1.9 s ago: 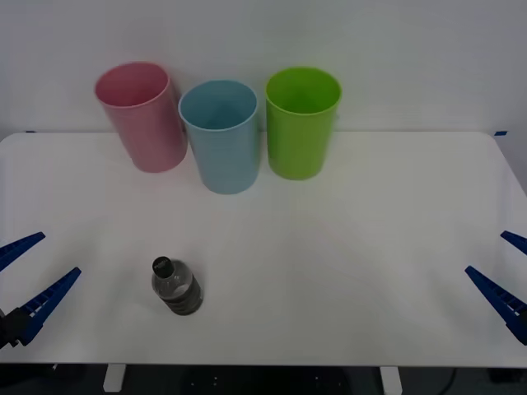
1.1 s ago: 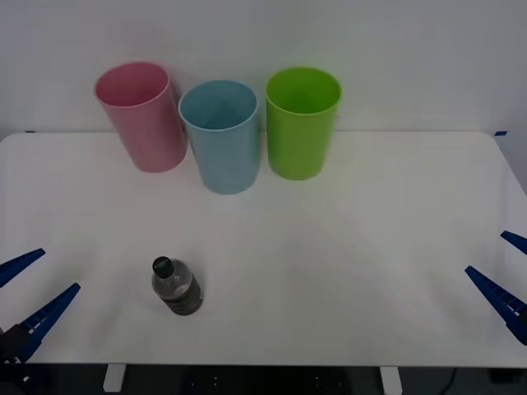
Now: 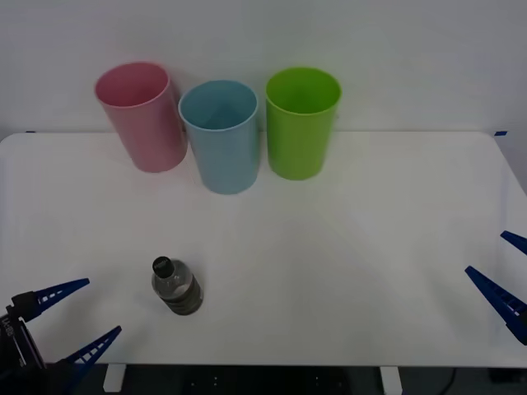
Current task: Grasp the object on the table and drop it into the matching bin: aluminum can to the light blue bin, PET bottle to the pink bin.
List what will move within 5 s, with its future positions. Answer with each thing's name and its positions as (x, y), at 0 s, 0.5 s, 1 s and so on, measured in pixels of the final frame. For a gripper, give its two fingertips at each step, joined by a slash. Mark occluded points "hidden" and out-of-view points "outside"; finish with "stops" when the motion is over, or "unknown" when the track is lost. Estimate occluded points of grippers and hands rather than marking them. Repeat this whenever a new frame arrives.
PET bottle with black cap: (177, 287) (177, 287) (177, 287) (177, 287) (177, 287) (177, 287) (172, 283) (156, 269) (134, 250) (90, 208) (39, 151)
robot's left gripper: (115, 325)/(85, 282) (140, 320)/(113, 279) (165, 315)/(137, 274) (185, 307)/(156, 268) (198, 297)/(171, 259) (200, 293)/(174, 258) (188, 277)/(181, 269) (179, 270)/(173, 262) (152, 245)/(145, 239) (110, 200)/(101, 197) (51, 139)/(41, 137)

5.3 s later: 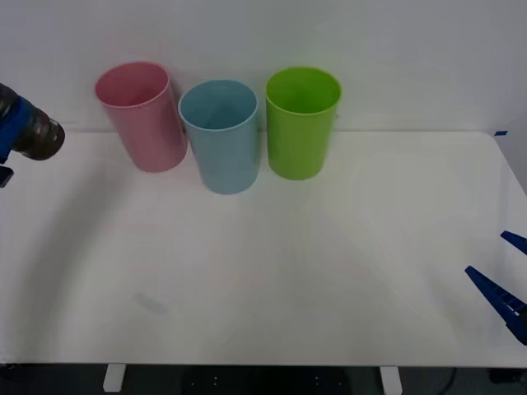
PET bottle with black cap: (12, 120) (29, 68) (68, 37) (95, 25) (109, 22) (114, 20) hidden hidden hidden hidden hidden
robot's left gripper: (16, 100)/(6, 100) (37, 52)/(26, 51) (79, 28)/(69, 27) (105, 18)/(95, 16) (120, 16)/(110, 14) (136, 17)/(100, 11) (146, 23)/(102, 19) (123, 47)/(83, 43) (90, 87)/(52, 78) (51, 151)/(15, 133) (33, 218)/outside

